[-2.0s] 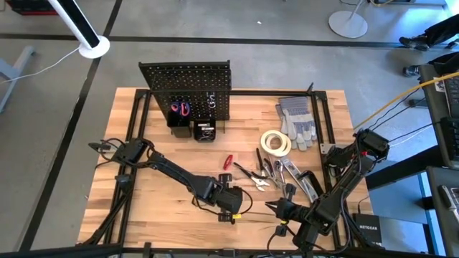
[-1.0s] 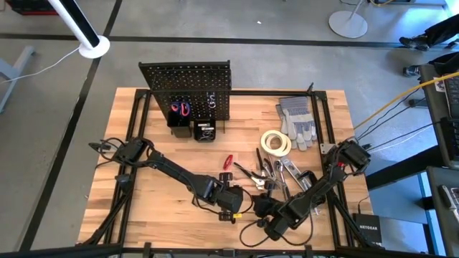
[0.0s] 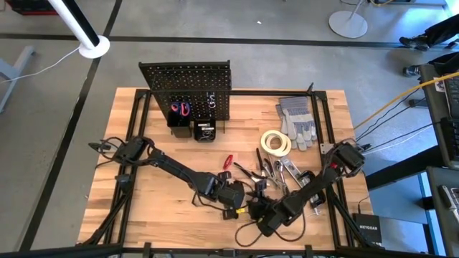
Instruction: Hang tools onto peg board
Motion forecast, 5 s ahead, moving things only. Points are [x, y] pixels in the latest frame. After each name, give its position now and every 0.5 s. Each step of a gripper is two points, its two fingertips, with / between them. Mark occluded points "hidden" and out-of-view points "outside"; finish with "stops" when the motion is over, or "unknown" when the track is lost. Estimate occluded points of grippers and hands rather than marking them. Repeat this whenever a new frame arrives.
robot's left gripper: [236, 195]/[237, 197] [233, 194]/[234, 199] [232, 196]/[232, 196] [234, 197]/[234, 197] [236, 199]/[236, 199] [234, 198]/[234, 198] [214, 194]/[214, 194] [200, 184]/[200, 184] [190, 174]/[192, 182] [187, 173]/[188, 180] [193, 164]/[196, 170]
robot's right gripper: [247, 200]/[247, 193] [253, 200]/[253, 192] [246, 204]/[246, 196] [238, 201]/[238, 193] [236, 194]/[235, 189] [236, 191]/[236, 190] [235, 191]/[235, 191] [229, 181]/[229, 181] [214, 147]/[214, 147] [209, 127]/[209, 126] [207, 129]/[209, 125]

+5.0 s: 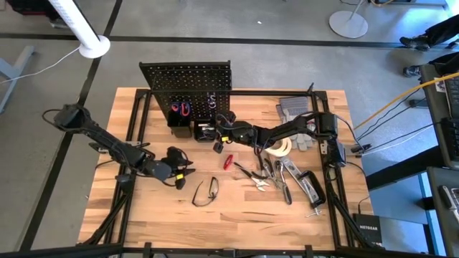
red and black pliers: [266, 176] [266, 176] [266, 176] [266, 176] [266, 176] [252, 175] [238, 174] [227, 172] [227, 169] stops
robot's left gripper: [193, 164]/[196, 170] [201, 167]/[203, 173] [209, 171]/[212, 177] [210, 167]/[213, 173] [210, 170]/[212, 176] [210, 175]/[211, 181] [213, 173]/[214, 180] [208, 177]/[209, 184] [204, 169]/[204, 177] [212, 167]/[211, 175] [221, 164]/[219, 171]
robot's right gripper: [207, 129]/[209, 125] [227, 147]/[229, 136] [248, 172]/[247, 162] [264, 184]/[263, 176] [266, 181]/[266, 174] [268, 175]/[268, 173] [236, 175]/[236, 173] [226, 175]/[225, 173] stops

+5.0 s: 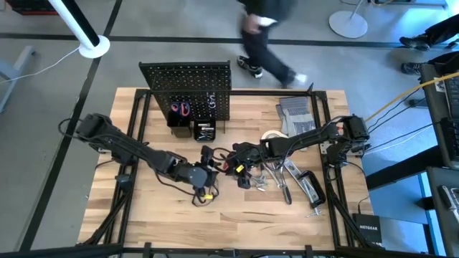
red and black pliers: [227, 168] [227, 171] [227, 174] [223, 166] [218, 156] [217, 151] [217, 152] [216, 148] [215, 143] [214, 139] [217, 135]
robot's left gripper: [221, 164]/[219, 171] [220, 171]/[220, 172] [217, 174]/[217, 175] [207, 168]/[207, 170] [207, 156]/[207, 157] [207, 157]/[207, 158] [209, 157]/[209, 159] [200, 152]/[200, 154] [201, 149]/[201, 150] [201, 148]/[201, 149] [205, 146]/[205, 147]
robot's right gripper: [226, 174]/[226, 172] [226, 175]/[226, 173] [235, 173]/[234, 168] [248, 165]/[247, 160] [227, 157]/[227, 156] [220, 155]/[220, 155] [213, 156]/[213, 155] [221, 152]/[221, 152] [221, 141]/[221, 140] stops

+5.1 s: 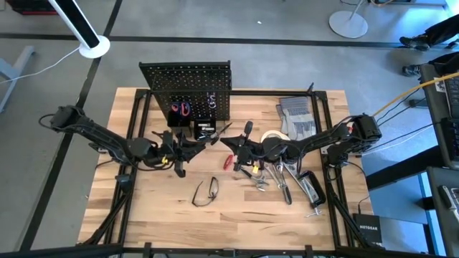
red and black pliers: [217, 135] [219, 135] [222, 134] [223, 134] [219, 136] [209, 144] [205, 148] [206, 150] [211, 145] [215, 146] [215, 150]
robot's left gripper: [205, 145]/[205, 146] [208, 145]/[208, 146] [211, 141]/[211, 142] [216, 143]/[216, 143] [209, 147]/[209, 147] [193, 151]/[193, 152] [198, 158]/[198, 159] [198, 158]/[198, 159] [201, 157]/[200, 163] [200, 149]/[199, 152] [208, 148]/[207, 149]
robot's right gripper: [220, 139]/[220, 139] [219, 140]/[219, 139] [220, 135]/[220, 135] [220, 134]/[220, 134] [223, 135]/[223, 135] [220, 152]/[221, 141] [213, 152]/[211, 141] [207, 149]/[207, 147] [212, 144]/[212, 142] [215, 151]/[215, 149] [212, 154]/[212, 152]

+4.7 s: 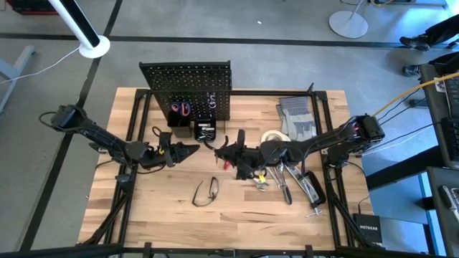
red and black pliers: [216, 150] [214, 150] [214, 152] [211, 146] [202, 144] [183, 125] [181, 122] [180, 120] stops
robot's left gripper: [200, 147]/[198, 149] [209, 146]/[209, 147] [209, 144]/[209, 144] [204, 137]/[204, 138] [195, 140]/[195, 141] [181, 123]/[182, 124] [179, 114]/[180, 115] [176, 109]/[177, 110] [177, 111]/[178, 112] [186, 116]/[189, 118] [188, 121]/[195, 128]
robot's right gripper: [215, 152]/[215, 150] [212, 157]/[212, 155] [212, 160]/[212, 157] [215, 153]/[215, 145] [225, 144]/[228, 134] [229, 148]/[233, 137] [229, 149]/[232, 138] [229, 151]/[232, 140] [228, 151]/[232, 140] [228, 152]/[231, 141] [230, 155]/[232, 144]

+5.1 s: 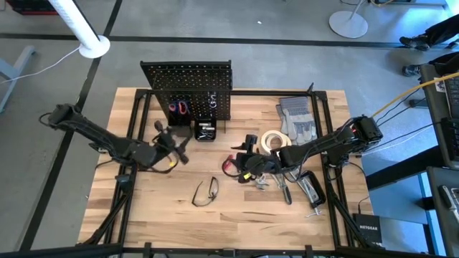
black-handled adjustable wrench: [252, 177] [252, 177] [252, 177] [252, 177] [254, 177] [250, 187] [242, 198] [226, 200] [226, 200] [226, 200] [227, 195]
safety glasses: [206, 193] [206, 193] [206, 193] [206, 193] [206, 193] [206, 193] [204, 193] [197, 196] stops
robot's left gripper: [188, 127]/[193, 134] [190, 163]/[193, 170] [196, 170]/[198, 177] [196, 169]/[199, 176] [196, 170]/[199, 176] [199, 173]/[201, 181] [204, 172]/[206, 179] [205, 173]/[207, 179] [208, 178]/[210, 185] stops
robot's right gripper: [229, 160]/[231, 149] [241, 173]/[243, 162] [254, 184]/[257, 174] [253, 185]/[256, 178] [259, 179]/[259, 177] [246, 185]/[246, 183] [229, 189]/[229, 189] [235, 181]/[235, 180] [238, 192]/[239, 183] [234, 187]/[235, 182] [235, 184]/[235, 182]

